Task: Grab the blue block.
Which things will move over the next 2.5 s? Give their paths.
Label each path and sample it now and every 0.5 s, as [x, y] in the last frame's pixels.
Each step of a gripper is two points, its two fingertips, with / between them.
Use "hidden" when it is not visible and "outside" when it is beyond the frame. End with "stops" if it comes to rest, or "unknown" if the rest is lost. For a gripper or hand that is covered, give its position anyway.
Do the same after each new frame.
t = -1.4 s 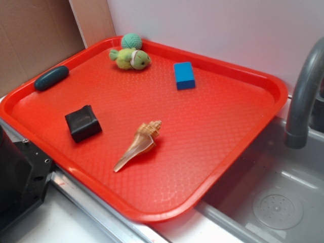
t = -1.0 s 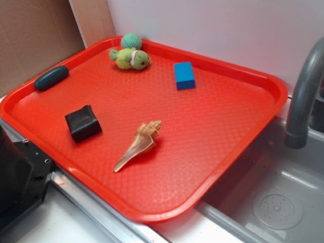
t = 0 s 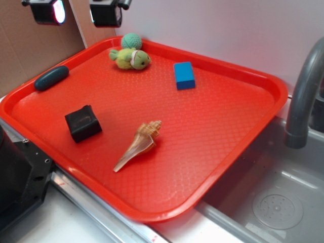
blue rectangular block: [184, 75] [184, 75] [184, 75] [184, 75] [180, 73] [168, 68]
black robot gripper: [57, 18]/[100, 19] [94, 24]/[132, 25] [147, 40]/[183, 44] [162, 58]/[195, 63] [164, 69]/[194, 76] [155, 64]/[181, 73]

